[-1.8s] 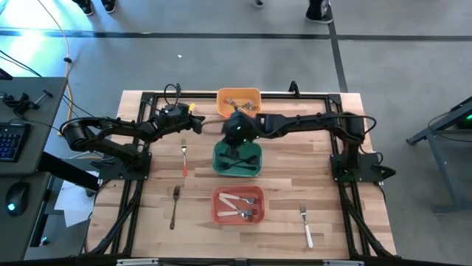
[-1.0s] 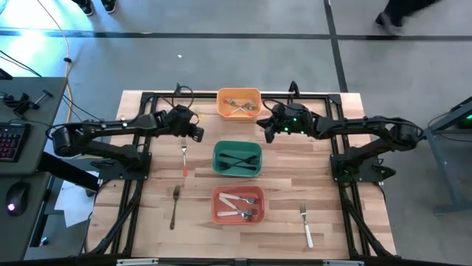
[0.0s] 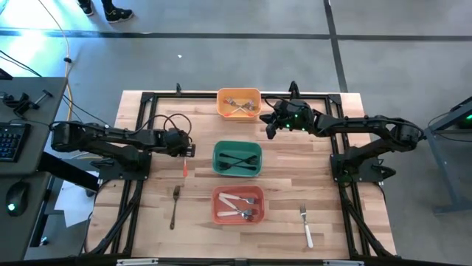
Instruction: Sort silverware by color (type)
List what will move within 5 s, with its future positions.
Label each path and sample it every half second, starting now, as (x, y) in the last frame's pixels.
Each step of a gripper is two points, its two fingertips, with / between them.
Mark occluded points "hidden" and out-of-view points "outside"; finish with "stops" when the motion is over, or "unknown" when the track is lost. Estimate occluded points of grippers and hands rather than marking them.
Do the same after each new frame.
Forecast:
orange-handled fork: (184, 157) (191, 145) (208, 128) (224, 111) (237, 98) (236, 102) stops
robot's left gripper: (184, 150)/(187, 150) (195, 137)/(195, 137) (207, 109)/(207, 109) (235, 91)/(235, 91) (240, 97)/(240, 97) (238, 99)/(238, 100) (243, 96)/(243, 96) (230, 116)/(230, 116) (213, 141)/(213, 141) (210, 145)/(210, 145) (210, 145)/(210, 145)
robot's right gripper: (259, 117)/(259, 117) (259, 117)/(259, 117) (259, 117)/(259, 117) (260, 115)/(260, 115) (261, 113)/(261, 113) (261, 113)/(261, 113) (260, 114)/(260, 114) (260, 135)/(260, 135) (278, 171)/(279, 171) (307, 211)/(312, 209) (302, 223)/(309, 221)

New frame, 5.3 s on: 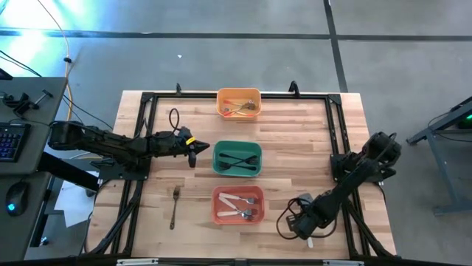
white-handled fork: (307, 227) (305, 228) (301, 230) (295, 232) (294, 233) (294, 233) (297, 232) (296, 235) (271, 218) (245, 201) (239, 200)
robot's right gripper: (302, 223)/(308, 222) (300, 223)/(303, 222) (294, 227)/(296, 225) (283, 222)/(283, 222) (290, 227)/(295, 223) (290, 228)/(294, 224) (296, 224)/(297, 224) (292, 228)/(292, 228) (271, 212)/(271, 212) (234, 189)/(234, 189) (237, 199)/(238, 199)

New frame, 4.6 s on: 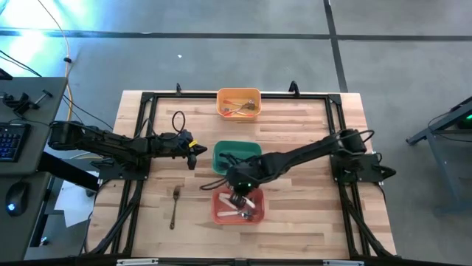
robot's left gripper: (207, 149)/(207, 149) (207, 149)/(207, 149) (207, 149)/(207, 149) (207, 147)/(207, 147) (196, 159)/(196, 159) (181, 185)/(183, 185) (174, 203)/(181, 203) (178, 200)/(180, 200) (181, 200)/(185, 200) (181, 198)/(188, 197) (176, 195)/(182, 194)
robot's right gripper: (235, 191)/(235, 191) (237, 199)/(238, 198) (232, 184)/(232, 182) (230, 162)/(230, 162) (249, 136)/(249, 136) (259, 130)/(259, 130) (259, 131)/(259, 131) (260, 132)/(260, 132) stops

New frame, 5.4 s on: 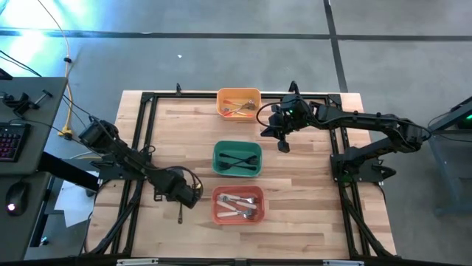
dark metal fork: (181, 202) (187, 193) (202, 161) (225, 144) (234, 152) (233, 163) stops
robot's left gripper: (180, 196)/(185, 196) (188, 187)/(188, 187) (203, 156)/(203, 156) (232, 137)/(232, 137) (239, 152)/(239, 152) (237, 160)/(238, 161) (237, 153)/(237, 154) (222, 143)/(222, 143) (201, 139)/(201, 140) (191, 134)/(191, 134) (187, 127)/(187, 127)
robot's right gripper: (261, 135)/(261, 135) (260, 133)/(260, 133) (256, 119)/(256, 119) (270, 104)/(270, 104) (281, 110)/(281, 110) (282, 114)/(282, 114) (281, 115)/(281, 115) (272, 119)/(272, 119) (261, 122)/(261, 122) (277, 122)/(277, 122) (296, 121)/(296, 121)

